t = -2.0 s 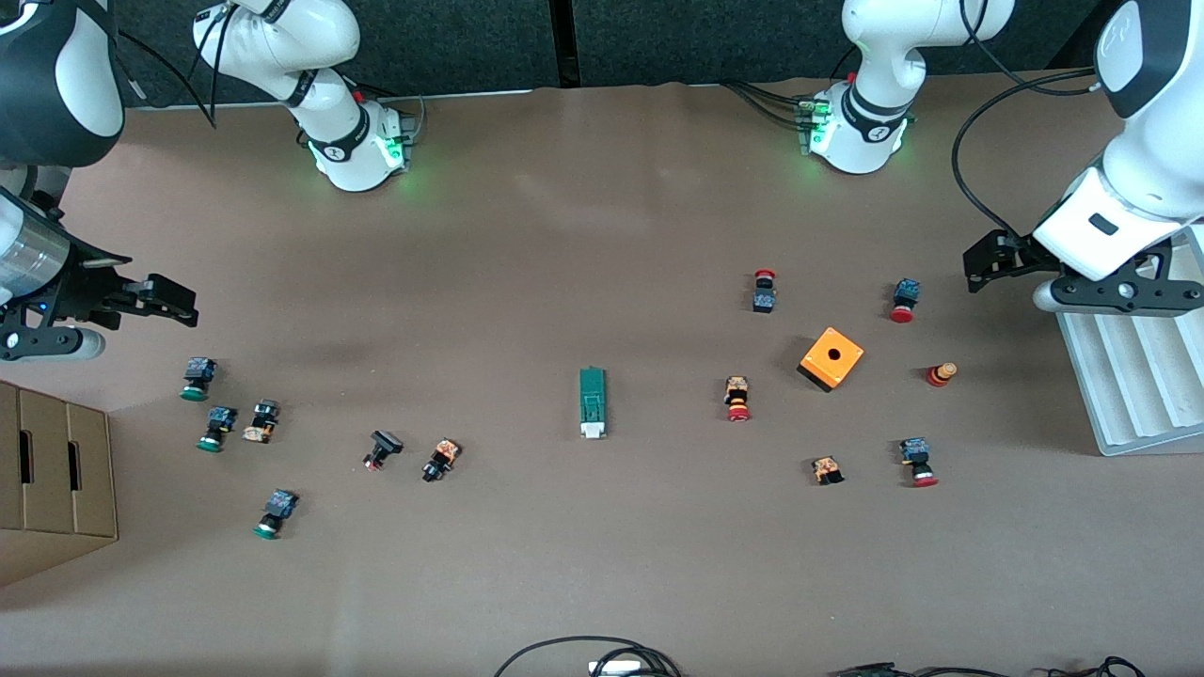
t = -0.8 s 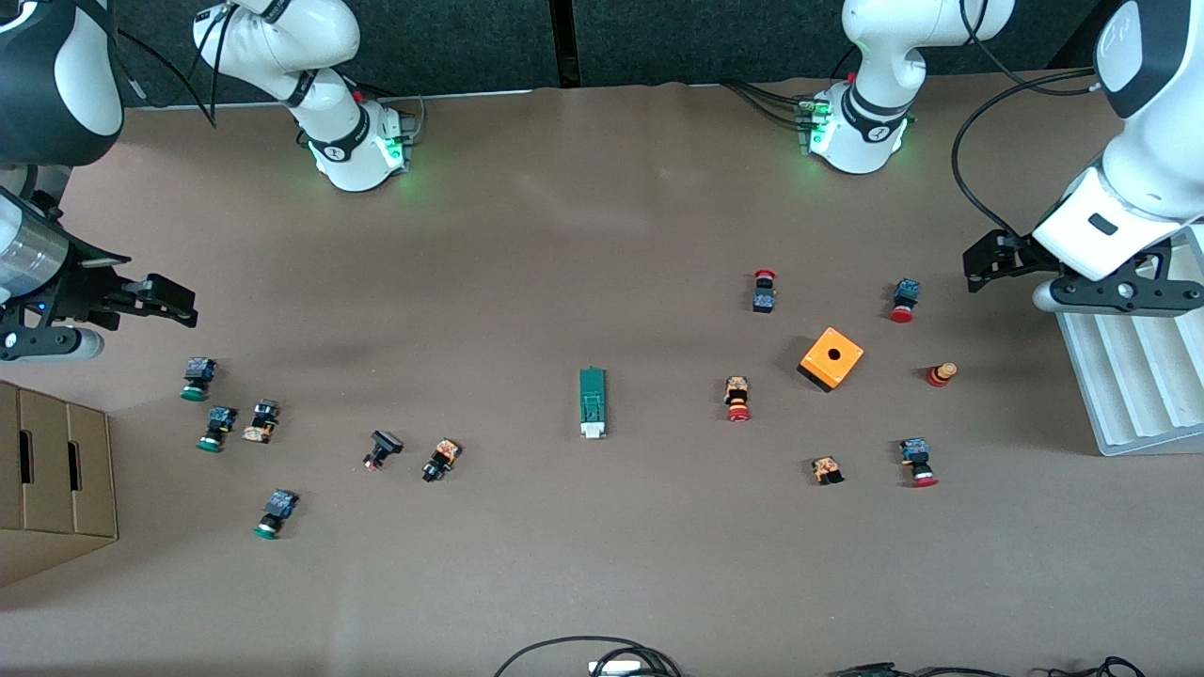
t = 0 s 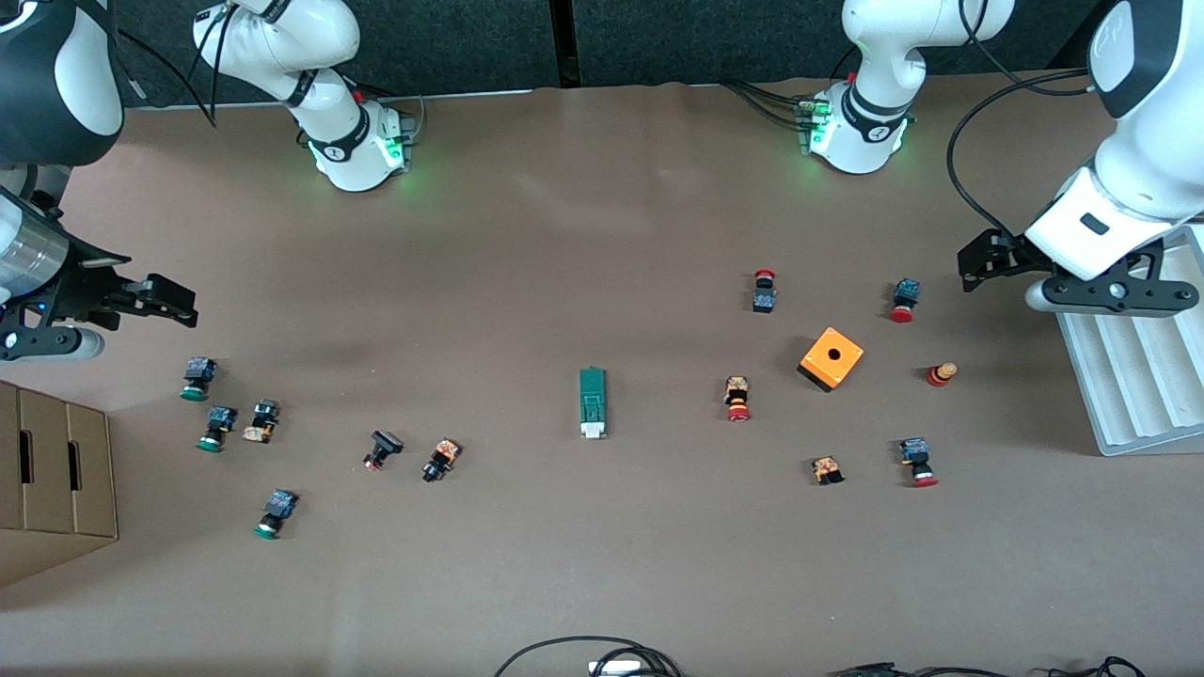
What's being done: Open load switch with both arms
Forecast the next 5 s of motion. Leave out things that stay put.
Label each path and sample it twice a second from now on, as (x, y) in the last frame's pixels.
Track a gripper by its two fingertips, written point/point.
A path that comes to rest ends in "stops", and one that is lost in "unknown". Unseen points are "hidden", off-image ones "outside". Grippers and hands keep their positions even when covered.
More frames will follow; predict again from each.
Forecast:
robot's left gripper: (968, 288)/(1046, 292) (929, 283)/(1006, 289) (814, 259)/(889, 257) (733, 256)/(804, 251) (669, 266)/(736, 257) (616, 278)/(678, 265) (581, 303)/(637, 288) (559, 326)/(611, 317) (554, 360)/(604, 357) (562, 360)/(609, 358) (563, 364)/(606, 363)
robot's right gripper: (121, 326)/(193, 323) (122, 326)/(194, 323) (129, 326)/(200, 322) (129, 326)/(201, 322) (129, 326)/(201, 322) (128, 326)/(200, 322) (128, 326)/(200, 322) (126, 326)/(198, 323) (132, 332)/(203, 329) (170, 352)/(237, 348) (261, 379)/(320, 389)

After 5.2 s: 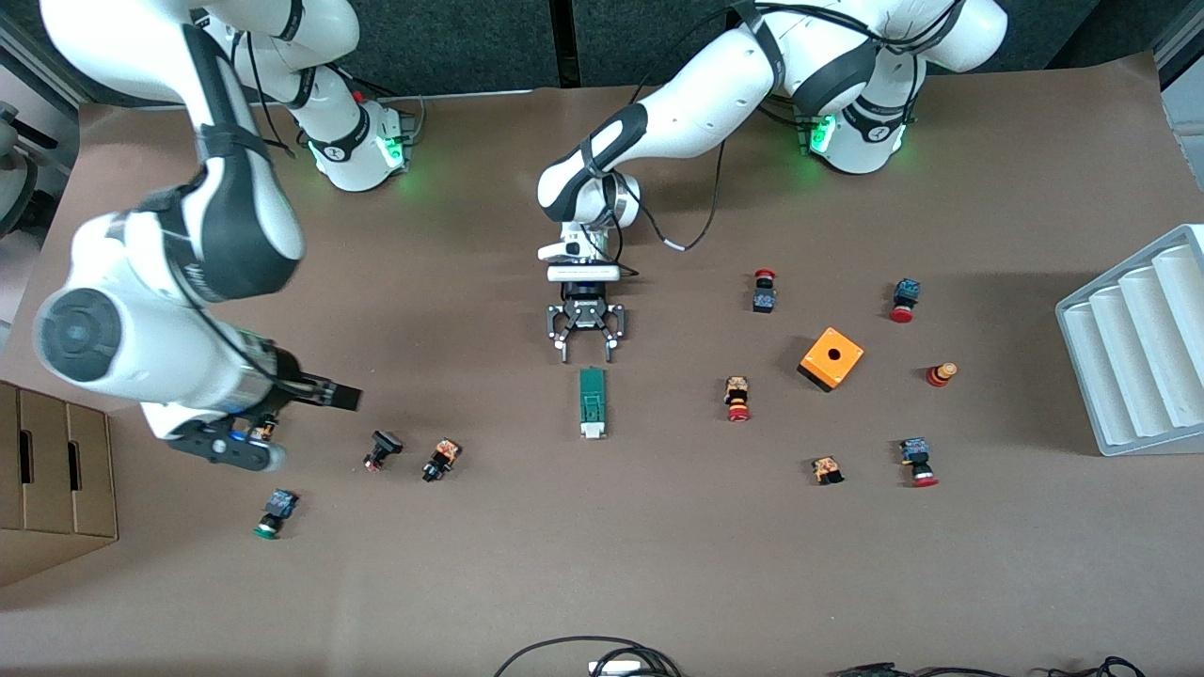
robot's right gripper: (298, 388)/(356, 403) (432, 406)/(475, 442) (533, 409)/(552, 460) (591, 409)/(597, 460) (596, 412)/(598, 457) (594, 410)/(597, 449) (596, 411)/(598, 444) stops

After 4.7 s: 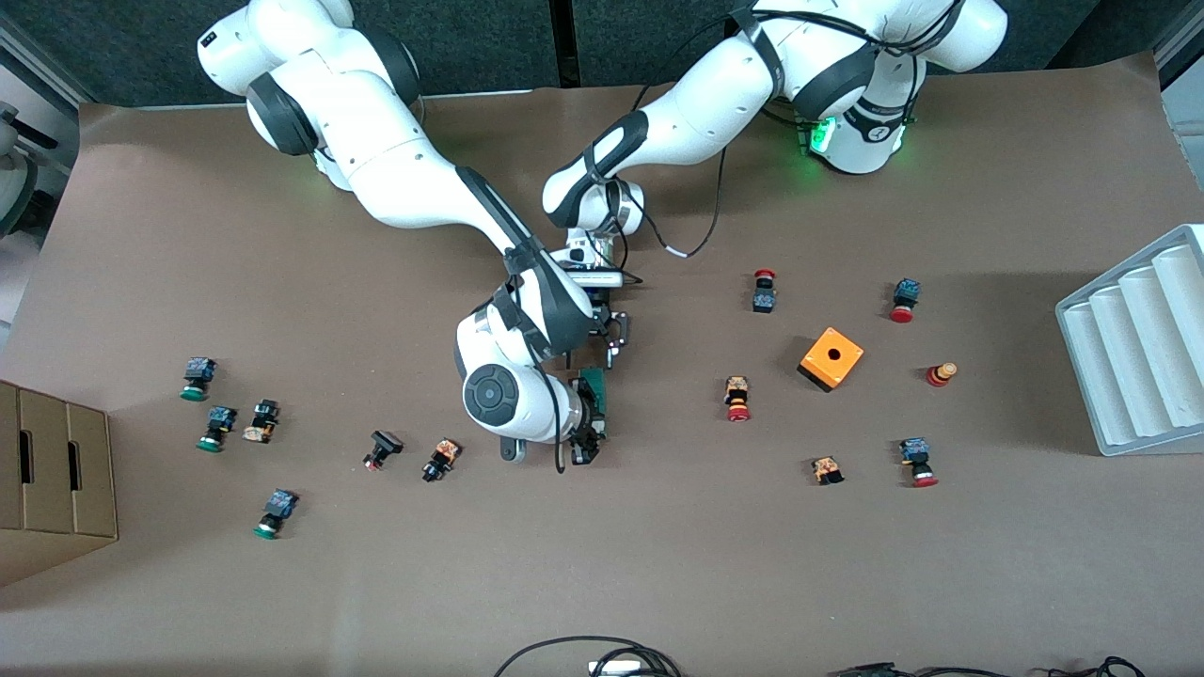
robot's right gripper: (600, 417)/(601, 435) (598, 417)/(599, 436) (597, 417)/(599, 436) (596, 418)/(597, 436) (595, 418)/(596, 435) (593, 405)/(594, 422) (593, 396)/(595, 413) stops

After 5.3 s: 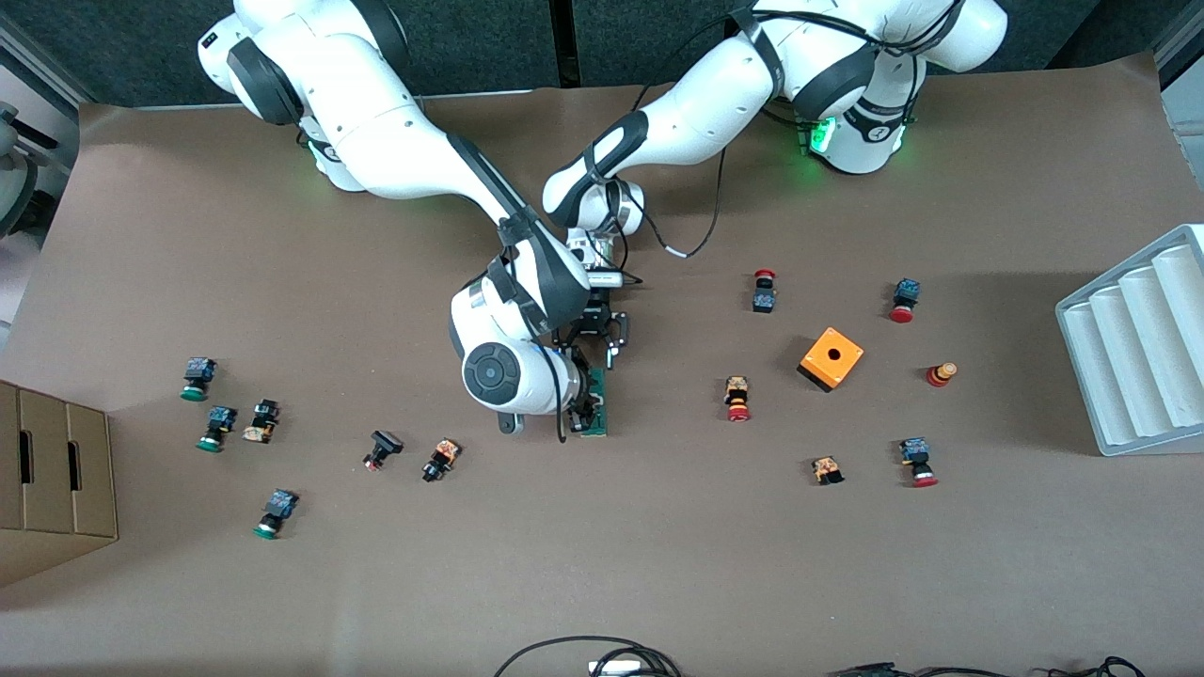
robot's left gripper: (566, 371)/(605, 371) (566, 371)/(605, 371) (567, 371)/(605, 372) (566, 371)/(605, 372) (566, 371)/(605, 372) (566, 371)/(605, 372) (566, 371)/(606, 371) (559, 367)/(606, 368) (556, 366)/(603, 362) (556, 356)/(600, 355) (567, 336)/(608, 346)
robot's right gripper: (593, 384)/(595, 399) (593, 377)/(596, 393) (594, 371)/(596, 386) (593, 370)/(596, 385) (593, 371)/(596, 386) (573, 372)/(581, 406) (458, 372)/(491, 419) (259, 354)/(316, 373) (121, 326)/(187, 321) (88, 330)/(159, 323) (77, 333)/(150, 326)

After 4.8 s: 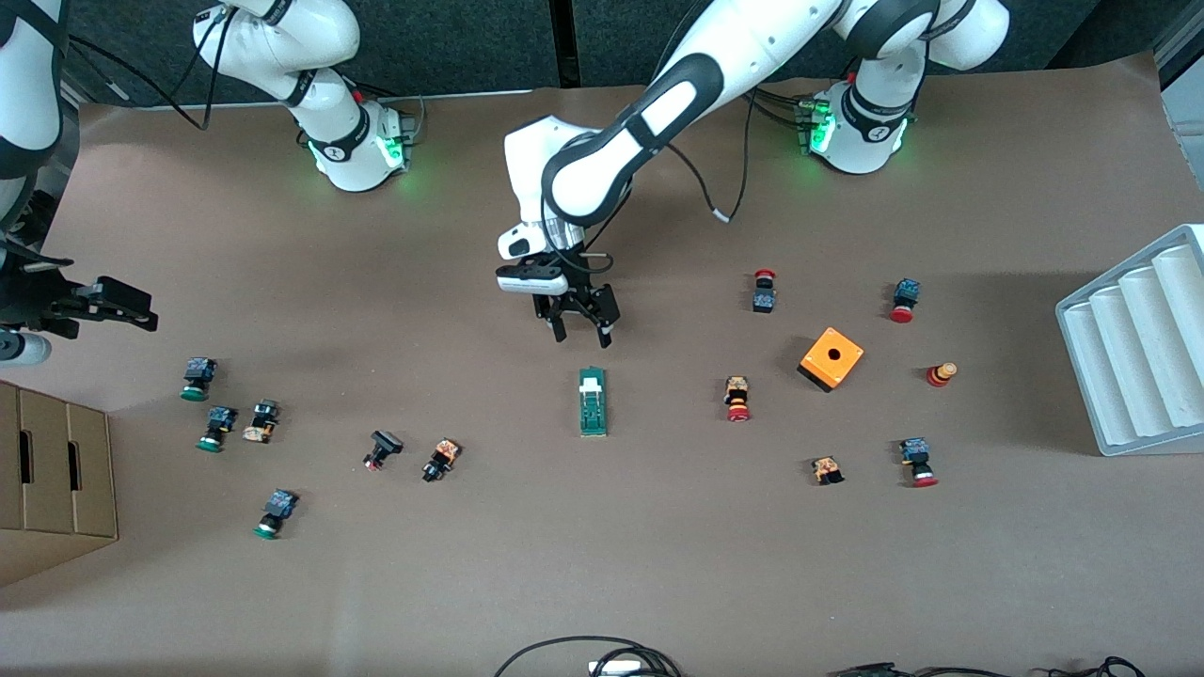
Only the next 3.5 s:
robot's left gripper: (561, 342)/(603, 348) (582, 333)/(622, 354) (642, 325)/(693, 354) (746, 319)/(813, 348) (858, 332)/(938, 351) (954, 324)/(1035, 329) (976, 297)/(1054, 299) (973, 297)/(1051, 299)

